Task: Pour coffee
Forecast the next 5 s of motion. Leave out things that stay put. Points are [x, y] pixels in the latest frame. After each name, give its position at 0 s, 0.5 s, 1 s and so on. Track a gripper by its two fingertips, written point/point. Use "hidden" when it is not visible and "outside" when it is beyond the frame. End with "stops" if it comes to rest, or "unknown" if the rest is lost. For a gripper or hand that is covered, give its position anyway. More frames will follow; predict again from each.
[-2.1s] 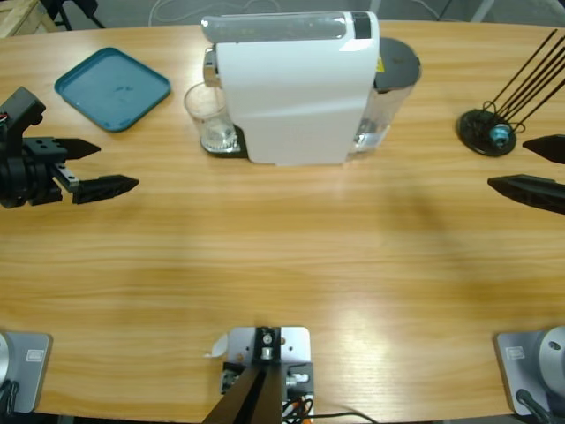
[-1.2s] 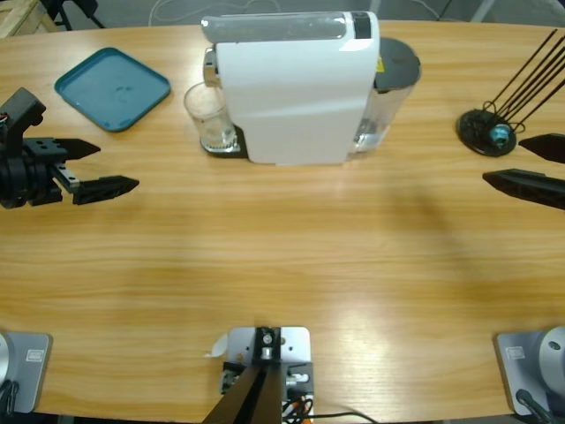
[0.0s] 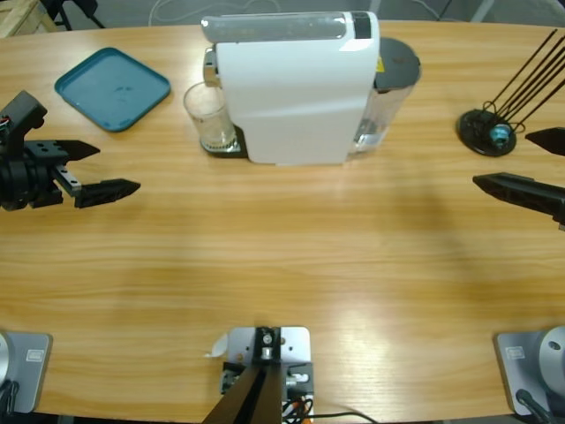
robot's left gripper: [77, 145]/[114, 182] [77, 145]/[114, 183] [77, 145]/[115, 183] [80, 146]/[116, 183] [81, 146]/[117, 184] [81, 146]/[117, 184] [81, 146]/[117, 184] [85, 147]/[120, 184] [113, 116]/[150, 150] [157, 78]/[197, 108] [175, 92]/[210, 121]

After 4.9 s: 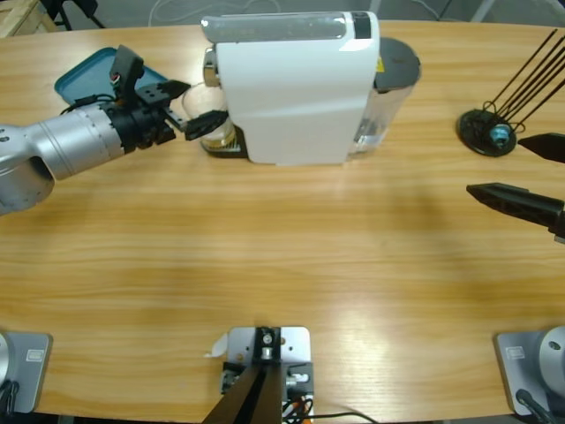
clear glass cup: [209, 115] [209, 115] [209, 115] [209, 115] [208, 116] [150, 98] [102, 83] [89, 80] [94, 83] stops
robot's left gripper: [176, 86]/[212, 115] [165, 93]/[200, 120] [180, 99]/[211, 126] [191, 94]/[211, 110] [199, 97]/[207, 104] [145, 89]/[157, 96] [52, 65]/[66, 66] [57, 65]/[90, 66] [68, 76]/[104, 77] [20, 47]/[63, 45] [38, 76]/[76, 109]

